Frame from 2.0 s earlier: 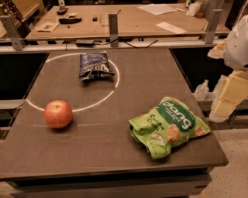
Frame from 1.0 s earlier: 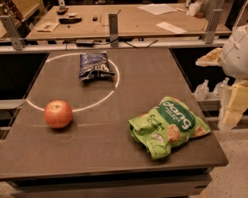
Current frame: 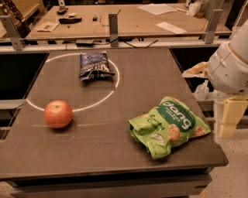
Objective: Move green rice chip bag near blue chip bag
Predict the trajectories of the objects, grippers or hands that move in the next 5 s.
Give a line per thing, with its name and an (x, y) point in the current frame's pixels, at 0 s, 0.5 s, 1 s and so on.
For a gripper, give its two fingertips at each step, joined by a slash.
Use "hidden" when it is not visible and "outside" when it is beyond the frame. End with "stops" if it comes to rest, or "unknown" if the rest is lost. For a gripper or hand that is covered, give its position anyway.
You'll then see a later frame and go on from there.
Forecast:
green rice chip bag: (168, 126) (168, 126) (168, 126) (168, 128) (168, 131) (169, 131) (170, 131) (167, 125) (159, 116) (151, 106) (148, 100)
robot gripper: (183, 75)/(218, 142) (170, 90)/(209, 154) (158, 101)/(203, 165) (153, 107)/(190, 164) (152, 114)/(177, 161) (159, 119)/(174, 147) (163, 121)/(174, 142) (161, 115)/(170, 136) (154, 107)/(160, 126) (146, 102)/(153, 120) (143, 98)/(150, 116)

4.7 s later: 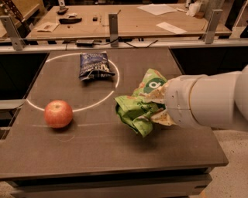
green rice chip bag: (149, 102) (147, 98) (141, 93) (129, 82) (114, 71) (111, 80) (110, 90) (109, 91) (110, 90) (114, 85) (117, 79)
robot gripper: (144, 100)/(151, 118) (142, 97)/(150, 115) (137, 94)/(144, 111) (127, 84)/(132, 101) (113, 71)/(117, 88) (111, 81)/(115, 96) (109, 96)/(114, 109) (108, 98)/(113, 111) (110, 97)/(114, 109) (112, 92)/(117, 104) (115, 85)/(120, 96)

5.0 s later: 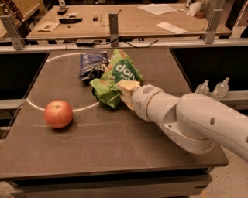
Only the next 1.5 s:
green rice chip bag: (117, 79) (119, 75) (120, 72) (122, 69)
robot gripper: (115, 85)/(120, 96) (117, 80)/(121, 91) (119, 77)/(123, 88) (121, 75)/(126, 85)

